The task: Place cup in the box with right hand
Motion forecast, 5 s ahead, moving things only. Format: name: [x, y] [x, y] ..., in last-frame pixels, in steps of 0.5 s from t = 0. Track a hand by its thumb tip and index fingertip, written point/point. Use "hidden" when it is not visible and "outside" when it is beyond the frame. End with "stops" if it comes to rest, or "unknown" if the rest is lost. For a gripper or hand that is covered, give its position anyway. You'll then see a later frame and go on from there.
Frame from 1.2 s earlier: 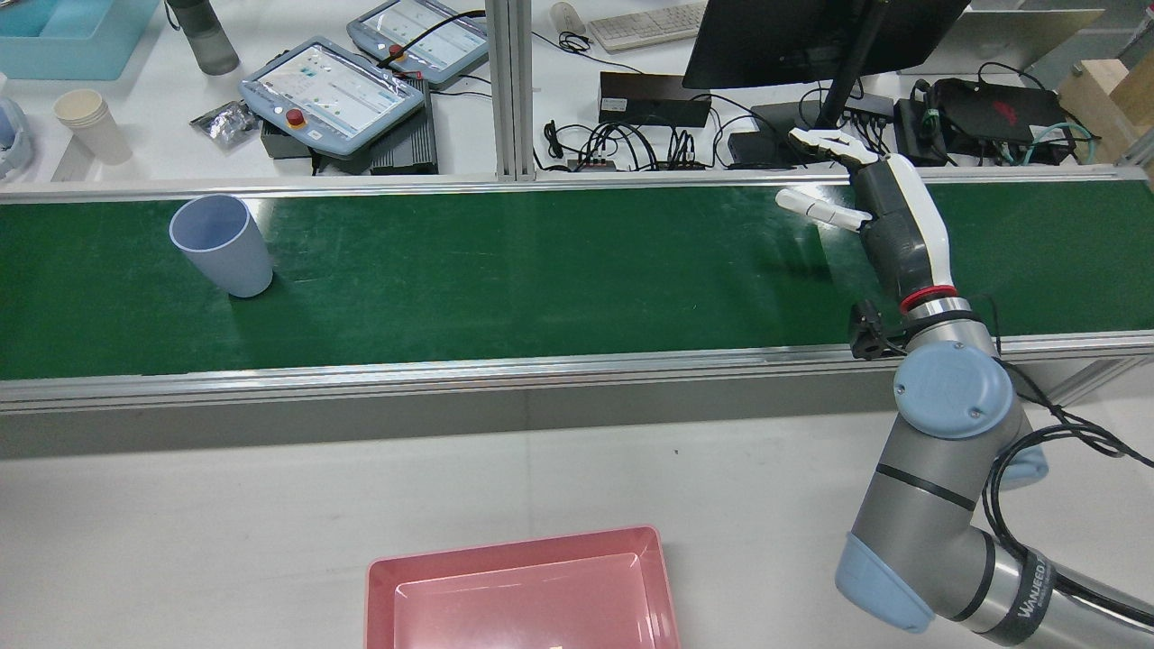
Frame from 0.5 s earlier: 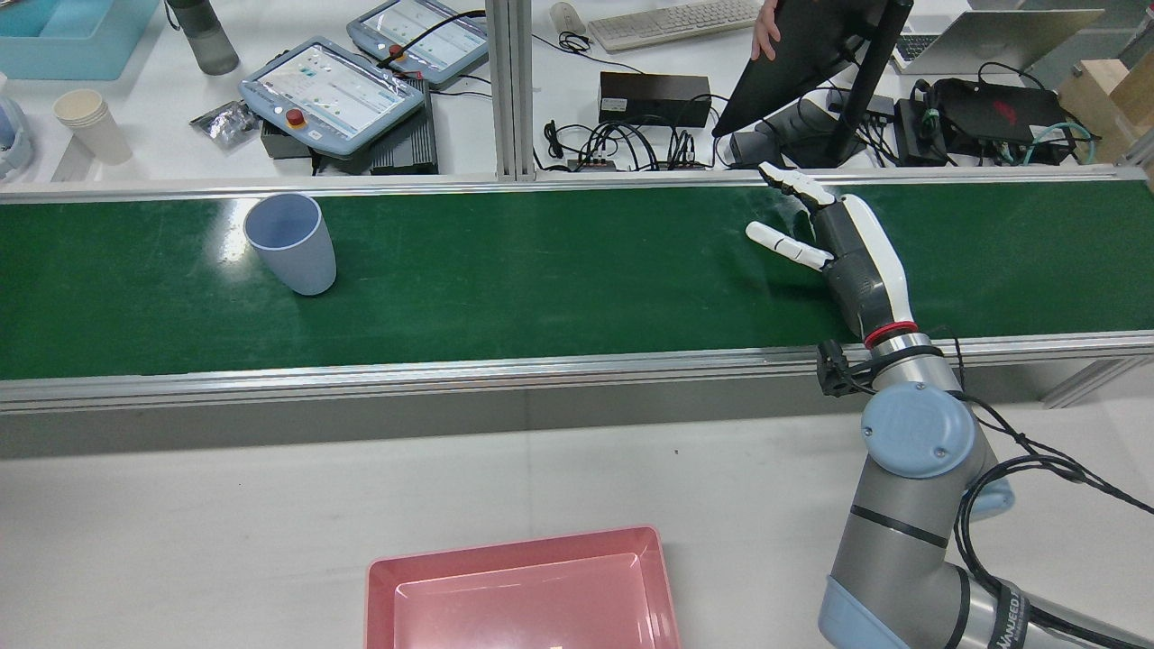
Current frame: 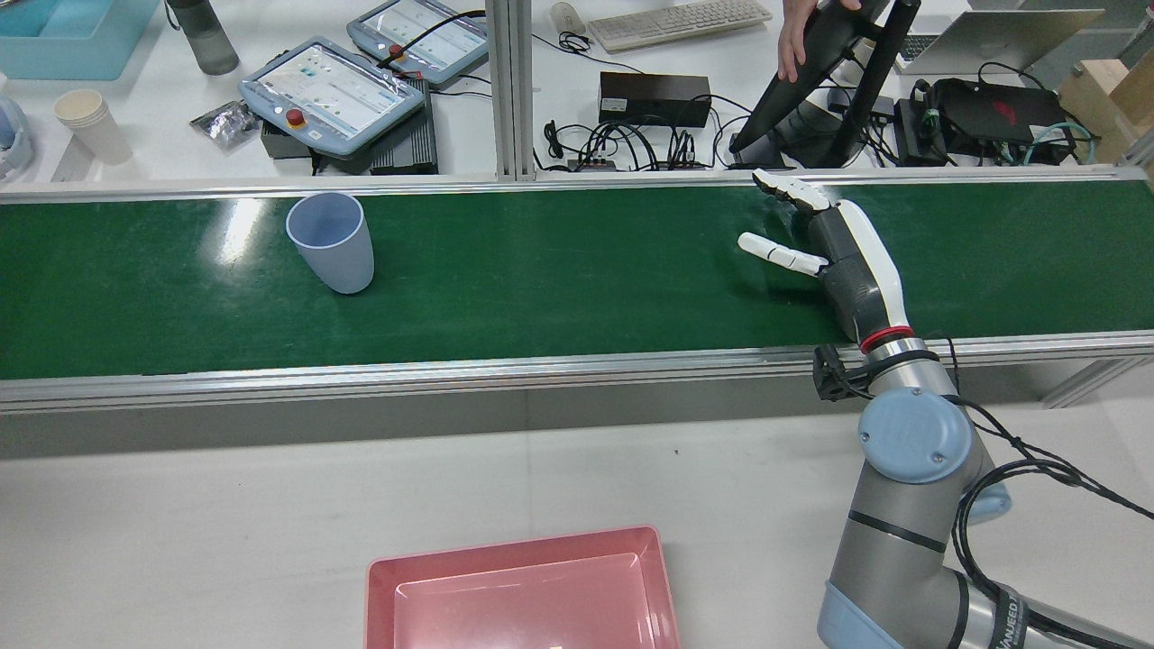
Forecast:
light blue plastic cup: [332, 242] [428, 238] [494, 236] [542, 235] [600, 233] [661, 231] [713, 228] [764, 226] [783, 219] [739, 262] [660, 361]
right robot hand: [741, 240]/[754, 175] [733, 244]/[757, 167] [729, 239]/[754, 159] [722, 244]/[746, 164] [708, 259]/[730, 178] [708, 261]/[726, 183] [718, 251]/[735, 178] [730, 241]/[744, 173] [748, 222]/[754, 167] [704, 271]/[699, 199] [610, 426]/[585, 319]

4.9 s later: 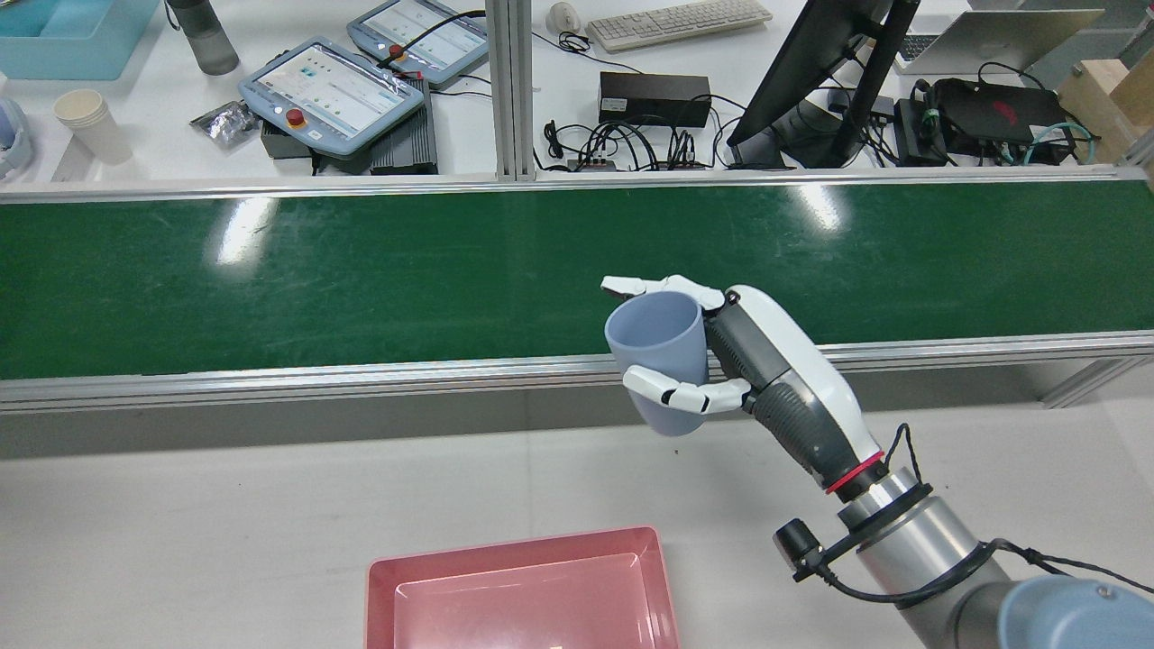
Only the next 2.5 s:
right robot hand: [626, 377]/[604, 283] [578, 534]/[545, 398] [666, 413]/[624, 302] [816, 258]/[754, 177] [1010, 143]/[944, 84] [1114, 126]/[1067, 60]

